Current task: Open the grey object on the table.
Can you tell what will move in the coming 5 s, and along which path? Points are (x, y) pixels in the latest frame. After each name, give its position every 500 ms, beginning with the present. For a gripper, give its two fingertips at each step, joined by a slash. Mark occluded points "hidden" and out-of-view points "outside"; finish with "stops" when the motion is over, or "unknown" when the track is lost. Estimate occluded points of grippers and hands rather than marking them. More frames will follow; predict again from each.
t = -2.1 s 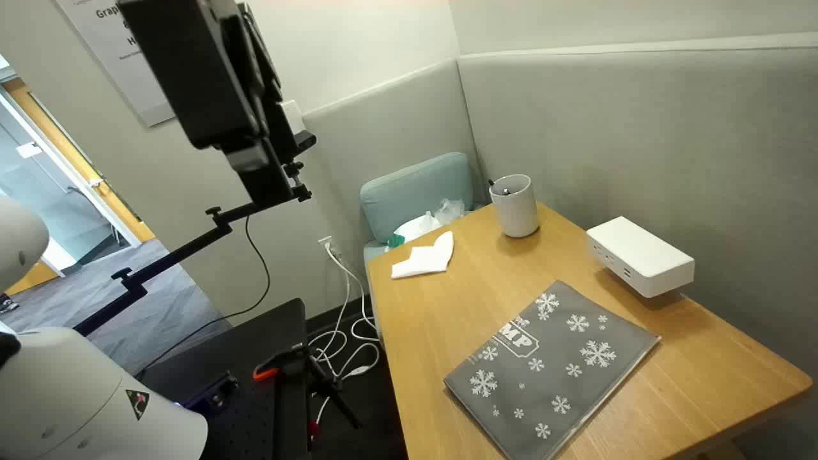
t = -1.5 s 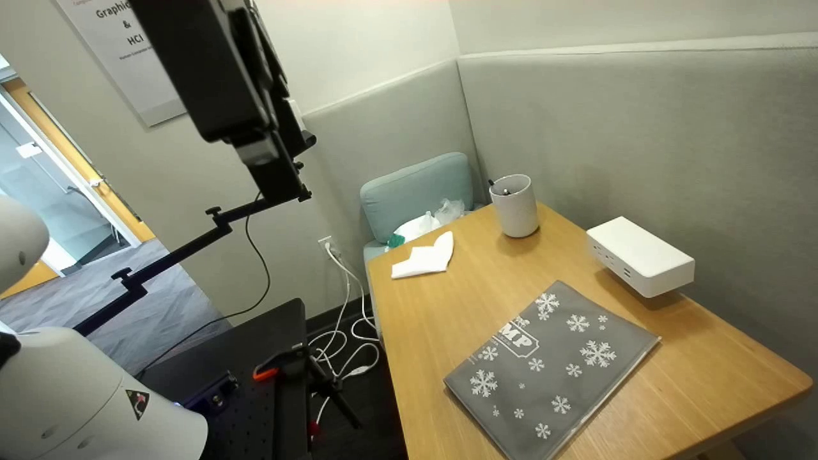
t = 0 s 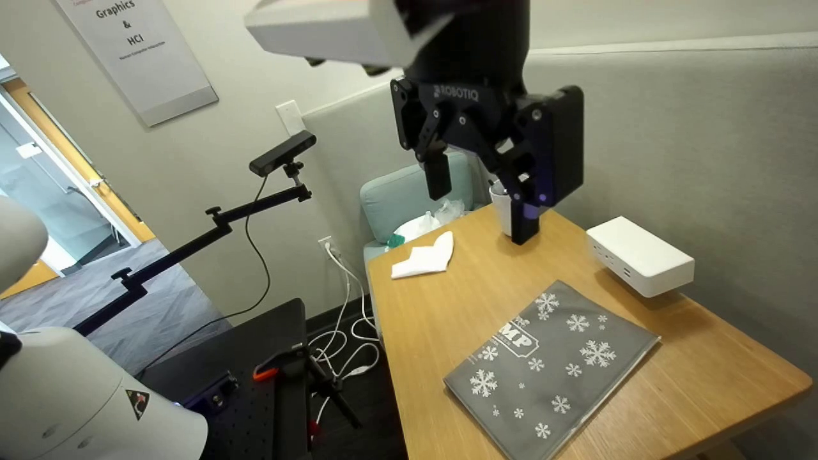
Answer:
grey snowflake folder: (550, 368) (550, 368) (550, 368) (550, 368) (550, 368) (550, 368) (550, 368) (539, 365) (528, 363) (528, 362) (529, 355)
gripper: (527, 235)/(447, 197) (547, 284)/(477, 238) (560, 343)/(501, 288) (578, 370)/(529, 309) (600, 401)/(552, 337) (622, 406)/(570, 343) (626, 402)/(571, 346) (614, 396)/(573, 357) (587, 380)/(578, 371) (583, 371)/(582, 371) (583, 350)/(583, 350)

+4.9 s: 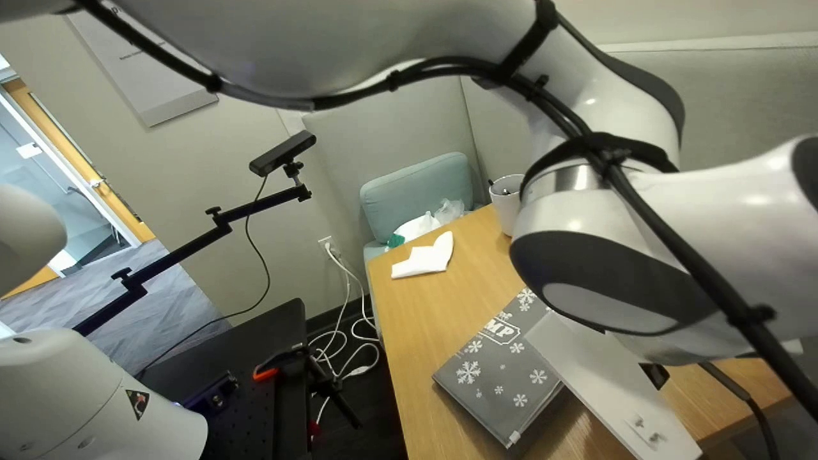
grey snowflake folder: (529, 356) (528, 351) (523, 346) (527, 338) (518, 331) (506, 324) (519, 320) (520, 318) (517, 315) (512, 311) (508, 307)
gripper: (583, 357)/(582, 356) (572, 333)/(571, 332) (548, 312)/(548, 311) (539, 286)/(538, 286) (515, 261)/(515, 261) (494, 253)/(494, 253) (493, 234)/(493, 235) (481, 231)/(481, 231) (482, 230)/(482, 231) (466, 225)/(466, 225) (467, 225)/(467, 225)

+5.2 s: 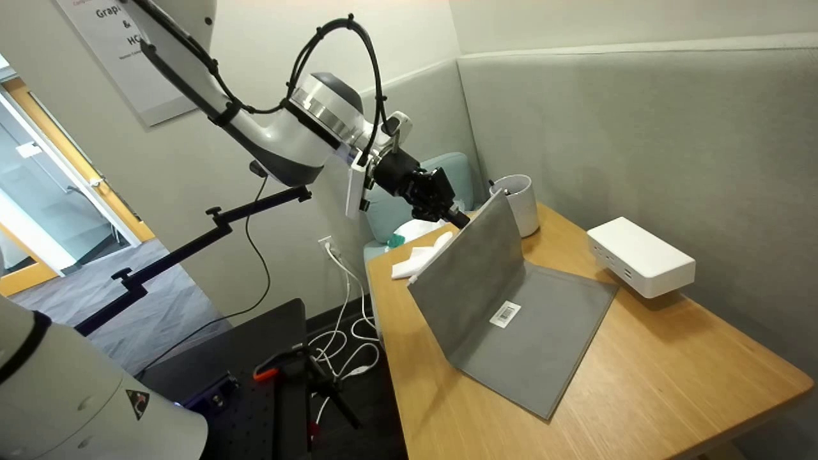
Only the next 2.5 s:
grey snowflake folder: (506, 305) (504, 307) (501, 309) (502, 314) (503, 318) (504, 322)
gripper: (465, 224)/(464, 224) (462, 236)/(455, 245) (457, 233)/(434, 253) (446, 237)/(413, 249) (433, 240)/(397, 245) (431, 229)/(394, 232)

